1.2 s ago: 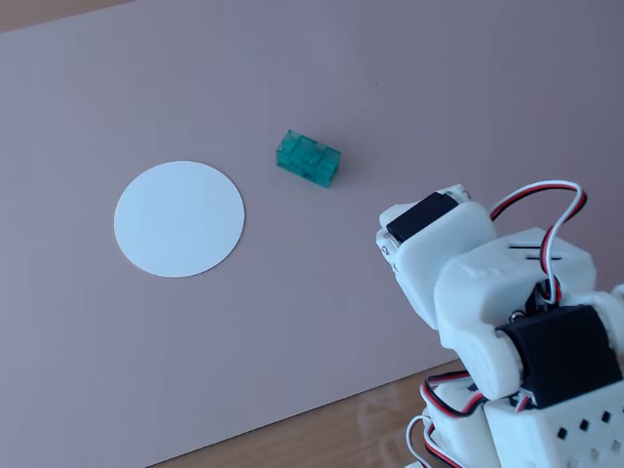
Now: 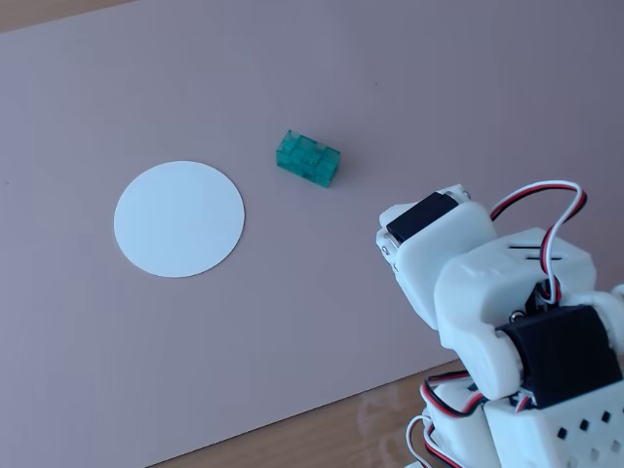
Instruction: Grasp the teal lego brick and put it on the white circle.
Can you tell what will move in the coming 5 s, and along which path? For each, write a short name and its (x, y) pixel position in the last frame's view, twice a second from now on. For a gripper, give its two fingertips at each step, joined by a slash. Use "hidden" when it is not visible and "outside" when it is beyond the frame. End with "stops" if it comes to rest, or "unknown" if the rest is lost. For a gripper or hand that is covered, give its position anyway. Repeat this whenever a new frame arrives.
teal lego brick: (308, 159) (308, 159) (308, 159) (308, 159) (308, 159) (308, 159) (310, 159) (313, 159) hidden (188, 180) (190, 201)
gripper: (394, 227)/(394, 227) (394, 227)/(394, 227) (393, 227)/(393, 227) (374, 174)/(374, 174) (333, 145)/(333, 145) (312, 173)/(325, 97) (289, 181)/(290, 164) (293, 161)/(292, 143) (242, 135)/(231, 116) (184, 204)/(169, 193) (179, 211)/(111, 163)

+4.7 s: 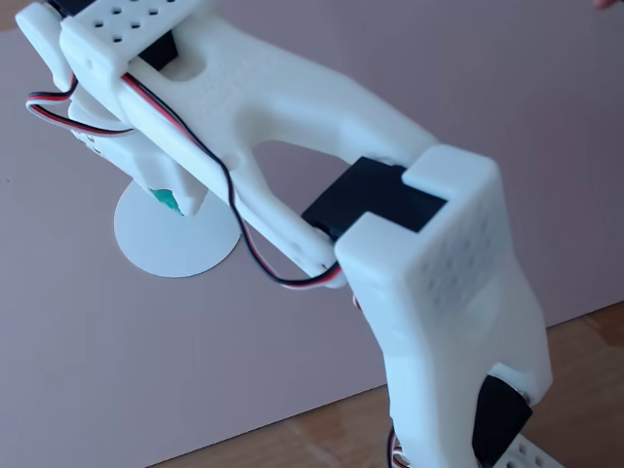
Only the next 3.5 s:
teal lego brick: (181, 192) (195, 208) stops
gripper: (186, 211)/(168, 198) (175, 214)/(108, 166) (220, 57)/(220, 56) (384, 80)/(384, 80) (384, 177)/(384, 177) (377, 225)/(377, 225) stops

